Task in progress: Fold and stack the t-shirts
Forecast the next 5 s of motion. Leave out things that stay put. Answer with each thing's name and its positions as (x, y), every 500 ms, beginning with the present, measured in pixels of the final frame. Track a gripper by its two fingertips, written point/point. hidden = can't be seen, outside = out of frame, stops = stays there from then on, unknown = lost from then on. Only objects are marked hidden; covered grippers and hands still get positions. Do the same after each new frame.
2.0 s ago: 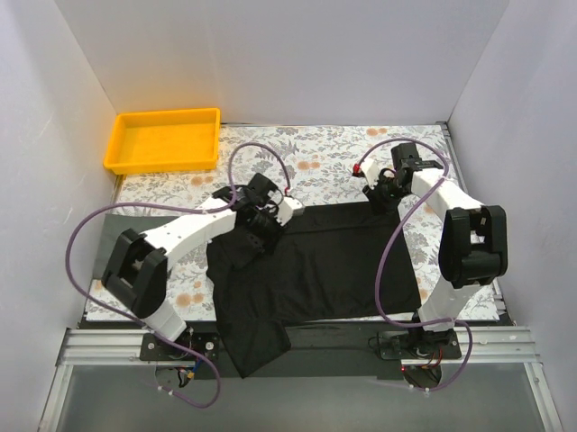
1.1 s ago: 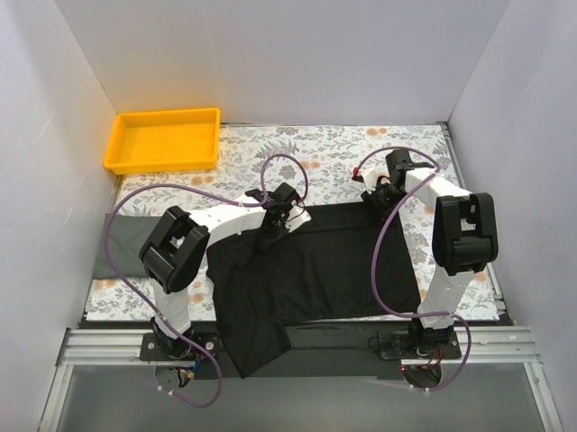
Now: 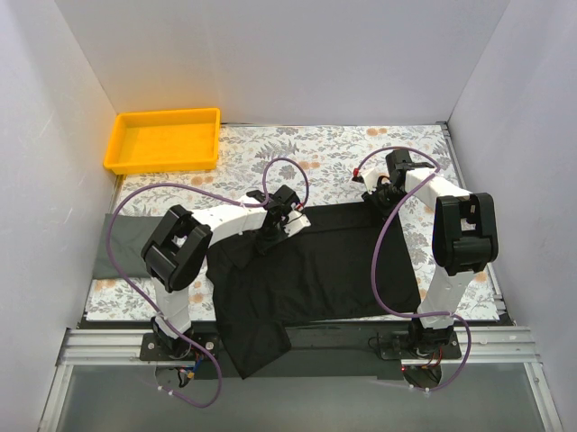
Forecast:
black t-shirt: (305, 272) (305, 272) (305, 272) (305, 272) (305, 272) (305, 270) (305, 238) (305, 223) stops
robot's left gripper: (259, 248)/(263, 255) (263, 252)/(263, 254) (275, 250)/(276, 251) (278, 249)/(283, 254) (230, 215)/(237, 217) (217, 232)/(224, 233) (225, 195)/(232, 196) (228, 170)/(248, 175) (218, 211)/(235, 226) (216, 230)/(231, 247) (219, 252)/(229, 273)
robot's right gripper: (374, 224)/(375, 223) (374, 224)/(376, 222) (375, 224)/(376, 223) (375, 224)/(376, 223) (371, 206)/(372, 204) (374, 215)/(375, 214) (379, 195)/(381, 194) (379, 176)/(391, 165) (378, 249)/(384, 237) (391, 276)/(395, 266) (397, 267)/(397, 267)

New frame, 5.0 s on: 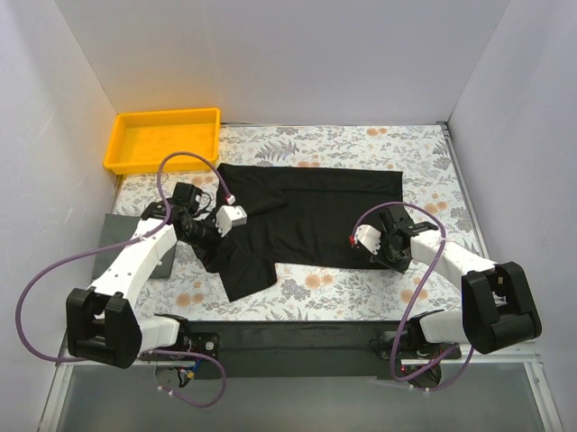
black t-shirt: (305, 220) (305, 220) (304, 222) (300, 229) (303, 219) (305, 211) stops
robot's left gripper: (219, 250)/(230, 270) (224, 267)/(230, 290) (227, 276)/(228, 281) (224, 284)/(224, 286) (227, 242)/(227, 243) (231, 213)/(232, 214) (230, 208)/(231, 209) (229, 205)/(229, 206) (224, 204)/(229, 210) (218, 218)/(227, 224) (218, 223)/(231, 228)
robot's right gripper: (397, 267)/(397, 267) (397, 266)/(397, 266) (396, 266)/(396, 266) (399, 265)/(399, 265) (400, 236)/(400, 236) (398, 213)/(398, 213) (394, 206)/(394, 206) (393, 201)/(393, 201) (392, 202)/(396, 194) (406, 217)/(417, 212) (397, 223)/(407, 222)

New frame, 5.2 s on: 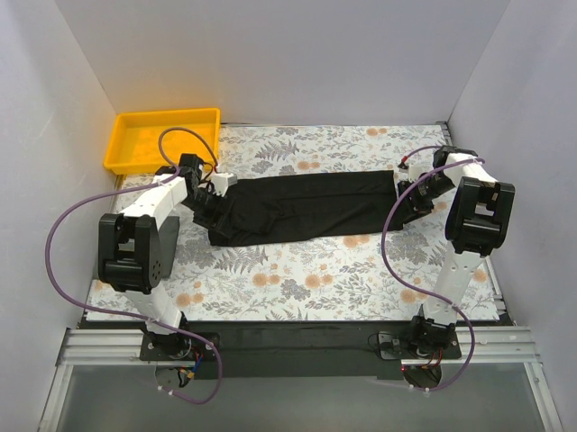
robot's left gripper: (218, 231)/(232, 236) (219, 235)/(232, 239) (213, 235)/(228, 239) (216, 238)/(223, 240) (211, 230)/(212, 230) (209, 233)/(217, 234) (233, 223)/(243, 225) (247, 228)/(261, 238) (253, 228)/(256, 230) (254, 217)/(261, 223) (255, 223)/(263, 229)
robot's right gripper: (396, 223)/(404, 222) (399, 222)/(399, 222) (398, 228)/(398, 228) (398, 230)/(398, 230) (405, 230)/(405, 230) (401, 244)/(408, 242) (387, 212)/(391, 209) (376, 237)/(380, 235) stops

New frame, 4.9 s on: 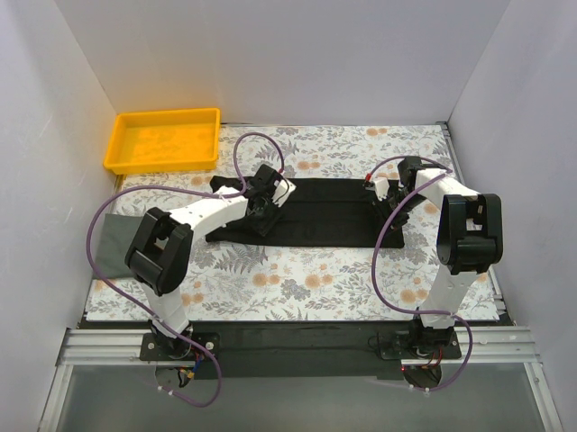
robot's left gripper: (253, 223)/(263, 231) (255, 224)/(265, 232) (256, 227)/(257, 228) (262, 207)/(263, 208) (264, 207)/(264, 209) (274, 204)/(274, 206) (273, 187)/(275, 196) (229, 200)/(239, 201) (227, 216)/(233, 211) (231, 220)/(236, 215) (236, 206)/(237, 205)

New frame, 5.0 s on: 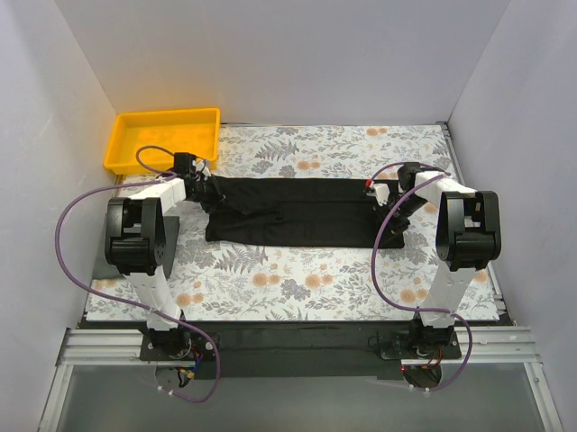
black t-shirt: (305, 212) (305, 212) (305, 212) (305, 212) (306, 212) (315, 219) (317, 220) (317, 219) (311, 214) (299, 206) (299, 206)
robot's left gripper: (236, 209)/(237, 208) (242, 196)/(243, 194) (242, 179)/(246, 173) (244, 212)/(251, 213) (236, 221)/(240, 222) (258, 165)/(267, 166) (271, 176)/(278, 177) (270, 201)/(275, 202) (268, 181)/(274, 182) (265, 176)/(276, 178) (252, 158)/(271, 169)
robot's right gripper: (380, 244)/(382, 243) (380, 245)/(383, 243) (381, 240)/(384, 239) (378, 184)/(381, 182) (377, 211)/(380, 209) (349, 282)/(350, 278) (348, 260)/(350, 256) (353, 269)/(354, 266) (325, 271)/(326, 268) (306, 253)/(308, 248) (318, 193)/(328, 165)

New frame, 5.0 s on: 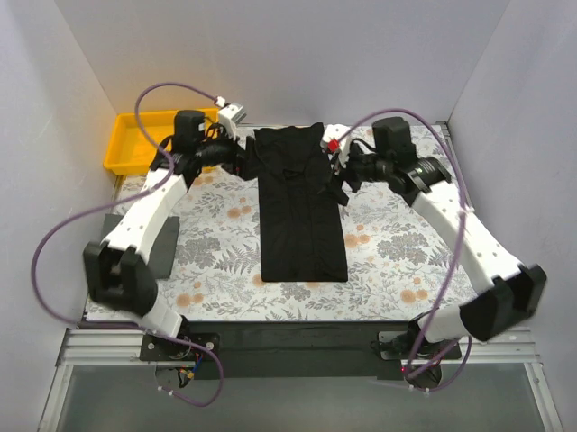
black t-shirt: (299, 206) (299, 206) (299, 206) (299, 208) (299, 215) (299, 222) (298, 208) (298, 203) stops
robot's left gripper: (252, 158)/(271, 169) (261, 256)/(265, 279) (267, 268)/(268, 285) (271, 277)/(271, 282) (273, 287)/(273, 289) (271, 272)/(271, 273) (269, 213)/(269, 215) (268, 200)/(268, 201) (267, 193)/(269, 199) (259, 207)/(261, 217) (267, 240)/(267, 250)
robot's right gripper: (318, 193)/(329, 165) (342, 271)/(340, 249) (343, 286)/(340, 275) (330, 278)/(329, 274) (330, 295)/(330, 295) (320, 267)/(320, 267) (322, 221)/(322, 221) (319, 201)/(319, 201) (319, 201)/(317, 188) (331, 211)/(330, 198) (332, 254)/(330, 243)

